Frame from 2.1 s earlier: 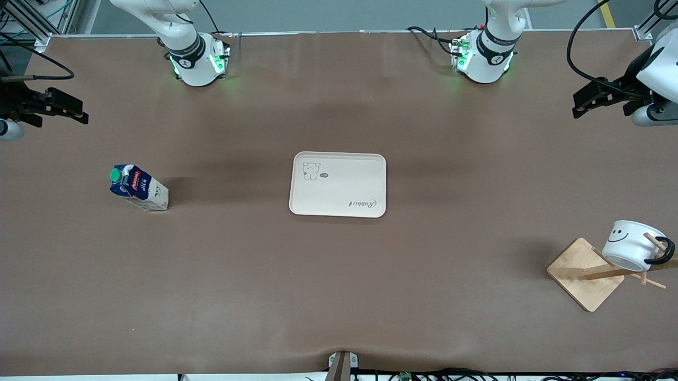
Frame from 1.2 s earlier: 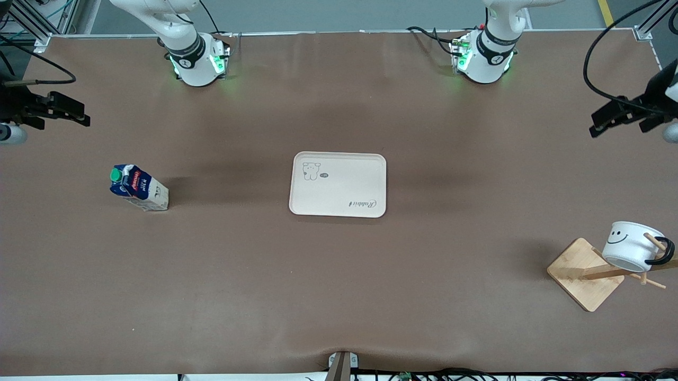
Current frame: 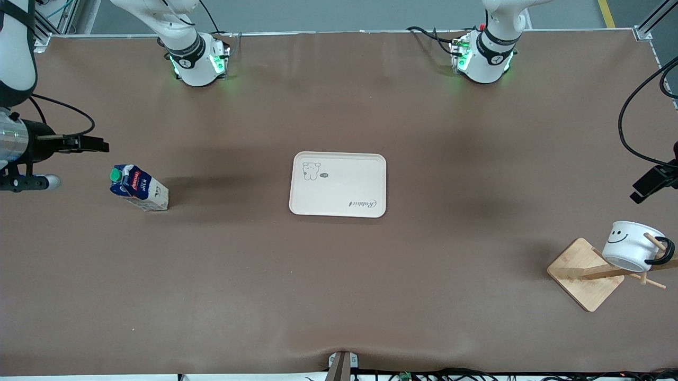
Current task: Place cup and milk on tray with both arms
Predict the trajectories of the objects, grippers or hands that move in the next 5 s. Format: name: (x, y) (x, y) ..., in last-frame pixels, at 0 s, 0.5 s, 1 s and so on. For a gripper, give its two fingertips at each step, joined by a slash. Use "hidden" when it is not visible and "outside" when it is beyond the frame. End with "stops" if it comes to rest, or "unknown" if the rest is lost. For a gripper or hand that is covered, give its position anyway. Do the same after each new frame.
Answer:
blue and white milk carton: (140, 188) (140, 188) (140, 188) (140, 188) (140, 188) (140, 188) (140, 188) (139, 187) (141, 168) (136, 154) (122, 157)
white mug with black handle: (635, 246) (635, 246) (635, 246) (635, 246) (635, 246) (635, 249) (636, 244) (632, 241) (620, 235) (590, 227) (552, 217)
robot's left gripper: (636, 201)/(670, 187) (622, 216)/(651, 202) (617, 224)/(644, 211) (616, 236)/(642, 223) (615, 243)/(639, 232) (616, 243)/(629, 238) (616, 244)/(618, 244) (613, 245)/(615, 244) (597, 236)/(599, 235) (575, 227)/(577, 226) (537, 212)/(539, 212)
robot's right gripper: (70, 148)/(106, 147) (72, 150)/(108, 152) (79, 165)/(114, 169) (92, 182)/(125, 187) (96, 178)/(129, 182) (97, 179)/(129, 182) (105, 180)/(136, 182) (113, 181)/(129, 181) (112, 164)/(128, 164) (105, 143)/(121, 143) (86, 150)/(104, 150)

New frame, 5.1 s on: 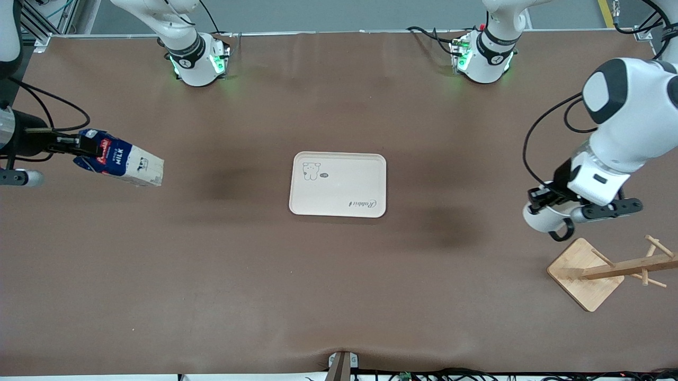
blue and white milk carton: (120, 159) (135, 160) (173, 166) (191, 167) (209, 168) (228, 169) (257, 169) (286, 167) (303, 167) stops
white mug with black handle: (548, 216) (489, 198) (446, 186) (418, 182) (389, 178) (363, 175) stops
robot's left gripper: (533, 211)/(535, 211) (473, 194)/(475, 193) (432, 183)/(434, 182) (391, 170)/(392, 169) (363, 169)/(365, 169) (357, 176)/(358, 175) (348, 182)/(359, 176) (360, 218)/(385, 203) (429, 231)/(459, 216) (507, 229)/(543, 218) (562, 217)/(603, 207)
robot's right gripper: (84, 151)/(102, 152) (102, 154)/(120, 153) (143, 164)/(161, 162) (172, 162)/(190, 160) (192, 159)/(210, 158) (205, 162)/(223, 161) (237, 160)/(254, 162) (274, 154)/(291, 156) (292, 155)/(308, 157) (299, 160)/(314, 162) (291, 160)/(317, 164)

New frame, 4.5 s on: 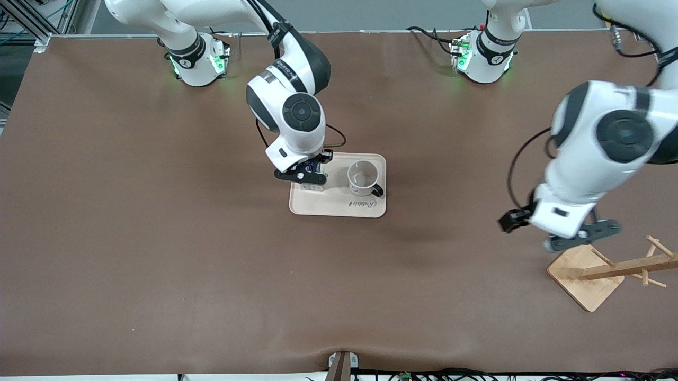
robot's left gripper: (506, 229)/(542, 218) (562, 217)/(602, 207) (588, 204)/(633, 195) (599, 194)/(644, 185) (600, 189)/(646, 182) (603, 188)/(648, 181) (600, 188)/(646, 181) (602, 186)/(649, 180) (610, 172)/(659, 165) (607, 152)/(657, 145) (608, 133)/(656, 127)
robot's right gripper: (299, 160)/(314, 161) (291, 160)/(317, 164) (289, 162)/(320, 166) (259, 171)/(293, 178) (190, 181)/(228, 190) (120, 156)/(162, 159) (70, 128)/(112, 127) (55, 127)/(96, 123) (55, 126)/(98, 120) (53, 129)/(98, 122) (58, 127)/(102, 119)

